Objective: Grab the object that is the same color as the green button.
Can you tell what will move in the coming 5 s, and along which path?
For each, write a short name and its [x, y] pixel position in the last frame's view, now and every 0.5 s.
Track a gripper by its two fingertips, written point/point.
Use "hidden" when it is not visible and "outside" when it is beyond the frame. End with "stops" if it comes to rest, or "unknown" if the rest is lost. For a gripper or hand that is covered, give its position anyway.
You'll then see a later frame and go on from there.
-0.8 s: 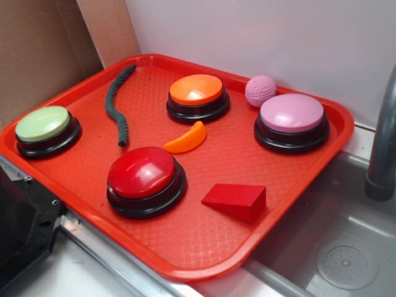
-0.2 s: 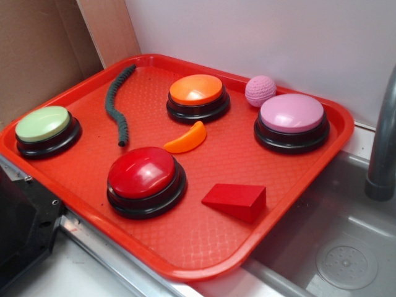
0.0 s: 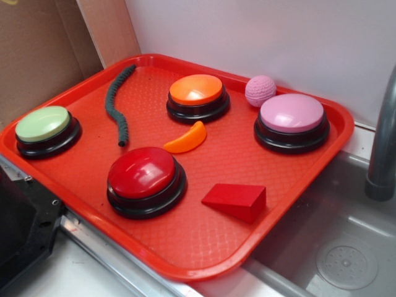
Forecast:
robot gripper: outside outside outside [75, 5]/[113, 10] [95, 27]/[132, 30] [111, 58]/[147, 60] [114, 85]/[147, 85] [103, 90]/[132, 91] [101, 91]/[128, 92] [106, 88]/[123, 90] [110, 82]/[121, 84]

